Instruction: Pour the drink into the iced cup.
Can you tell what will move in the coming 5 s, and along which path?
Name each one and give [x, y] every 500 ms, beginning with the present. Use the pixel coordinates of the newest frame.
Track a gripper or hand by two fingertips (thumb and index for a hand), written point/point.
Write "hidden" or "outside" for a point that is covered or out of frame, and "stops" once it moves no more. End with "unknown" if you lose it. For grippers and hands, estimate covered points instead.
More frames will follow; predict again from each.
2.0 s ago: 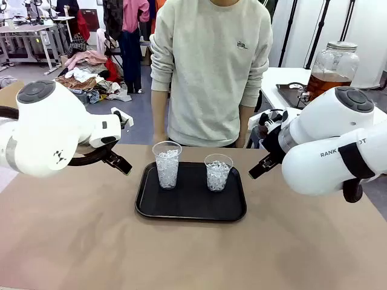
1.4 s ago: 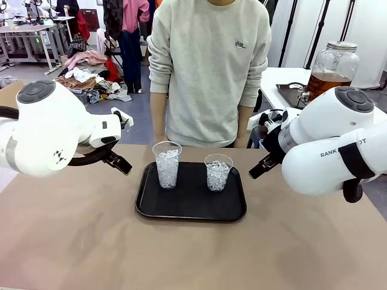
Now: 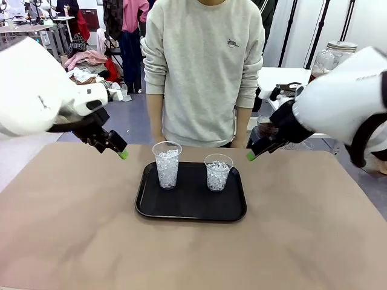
hand on the left: [163, 147]/[158, 153] [163, 147]/[158, 153] [162, 147]/[157, 153] [162, 147]/[158, 153] [163, 147]/[158, 153] [164, 147]/[159, 153] [164, 140]/[160, 147] [162, 122]/[161, 132] [160, 104]/[162, 117] [160, 99]/[164, 115] [163, 116]/[167, 133]
robot's left gripper: [124, 157]/[104, 151] [113, 143]/[97, 148] [108, 141]/[94, 152] [108, 141]/[93, 152] [105, 135]/[93, 153] [104, 126]/[97, 147] stops
robot's right gripper: [268, 152]/[249, 157] [275, 149]/[259, 143] [278, 156]/[265, 144] [281, 156]/[267, 145] [282, 157]/[274, 138] [282, 155]/[281, 131] [281, 150]/[283, 124] stops

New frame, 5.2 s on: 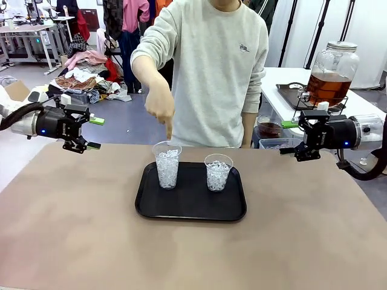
hand on the left: [164, 122]/[169, 140] [163, 120]/[167, 137] [161, 117]/[166, 135] [160, 115]/[165, 133] [160, 113]/[166, 130] [160, 111]/[166, 128] [158, 110]/[164, 126] [161, 115]/[167, 131] stops
robot's left gripper: [103, 125]/[100, 147] [103, 125]/[100, 147] [105, 130]/[105, 146] [104, 140]/[106, 144] [103, 140]/[106, 144] [106, 149]/[109, 145] [121, 159]/[121, 148] [130, 174]/[129, 158] [130, 175]/[129, 158] [133, 177]/[132, 160] [141, 178]/[141, 161]

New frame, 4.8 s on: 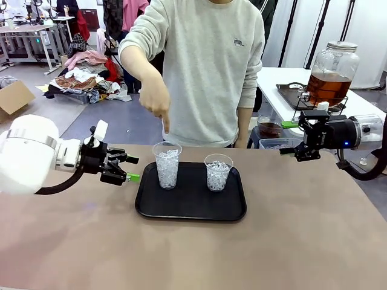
hand on the left: [161, 117]/[167, 134] [161, 117]/[167, 133] [162, 117]/[168, 133] [162, 127]/[164, 139] [162, 136]/[160, 145] [162, 142]/[158, 149] [162, 143]/[157, 150] [160, 143]/[155, 150] [156, 142]/[151, 149] [154, 142]/[149, 148] [157, 141]/[153, 146]
hand on the right: [235, 150]/[238, 157] [235, 150]/[238, 157] [235, 150]/[238, 157] [235, 151]/[238, 157] [235, 151]/[238, 158] [235, 151]/[238, 158] [234, 151]/[238, 158] [232, 151]/[235, 158] [230, 151]/[233, 158] [227, 151]/[230, 157] [230, 150]/[233, 156]
robot's left gripper: [138, 179]/[138, 162] [146, 179]/[146, 162] [152, 177]/[150, 160] [155, 177]/[154, 160] [159, 175]/[158, 159] [163, 175]/[161, 159] [166, 177]/[165, 161] [168, 176]/[167, 160] [169, 177]/[168, 161] [171, 177]/[170, 162] [174, 175]/[173, 164]

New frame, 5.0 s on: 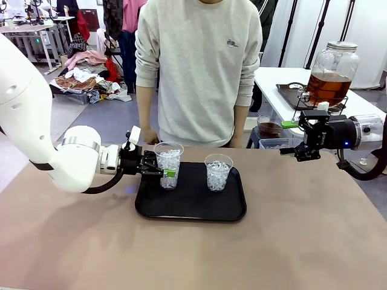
tall clear plastic cup with ice: [169, 165] [171, 159] [177, 144] [184, 127] [187, 121] stops
hand on the left: [157, 141]/[153, 146] [162, 139]/[159, 145] [164, 128]/[158, 135] [164, 115]/[157, 122] [181, 91]/[161, 91] [202, 82]/[168, 76] [210, 100]/[174, 98] [208, 103]/[174, 102] [206, 105]/[174, 106] [205, 106]/[175, 109] [204, 107]/[174, 110]
hand on the right: [230, 150]/[233, 156] [234, 149]/[237, 156] [236, 149]/[239, 156] [236, 149]/[239, 156] [237, 149]/[240, 155] [238, 148]/[242, 154] [241, 147]/[245, 153] [244, 148]/[248, 154] [247, 149]/[250, 155] [250, 148]/[254, 153] [248, 146]/[252, 151]
robot's left gripper: [174, 175]/[173, 164] [177, 170]/[176, 159] [189, 148]/[187, 138] [194, 131]/[191, 122] stops

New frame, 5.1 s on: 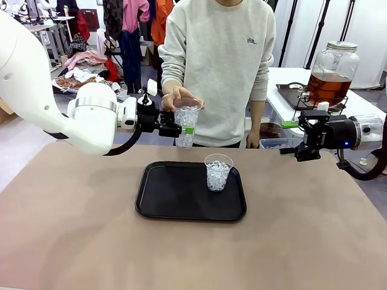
tall clear plastic cup with ice: [186, 121] [187, 120] [190, 116] [193, 111] [217, 105] [251, 100] [270, 102] [280, 112] [286, 111] [289, 109] [290, 108]
hand on the left: [204, 108]/[174, 110] [204, 105]/[175, 108] [207, 100]/[178, 103] [209, 95]/[181, 99] [229, 86]/[214, 93] [261, 81]/[260, 88] [282, 85]/[286, 86] [296, 88]/[301, 85] [301, 87]/[306, 84] [303, 87]/[308, 84] [305, 86]/[310, 83]
hand on the right: [247, 146]/[251, 151] [246, 145]/[250, 150] [246, 145]/[249, 150] [245, 145]/[249, 150] [245, 132]/[249, 137] [253, 109]/[257, 111] [267, 104]/[271, 101] [279, 108]/[283, 100] [285, 107]/[288, 100] [287, 106]/[290, 99] [288, 105]/[291, 98]
robot's left gripper: [192, 132]/[188, 121] [184, 130]/[179, 118] [160, 127]/[157, 116] [136, 124]/[136, 112] [119, 127]/[122, 113] stops

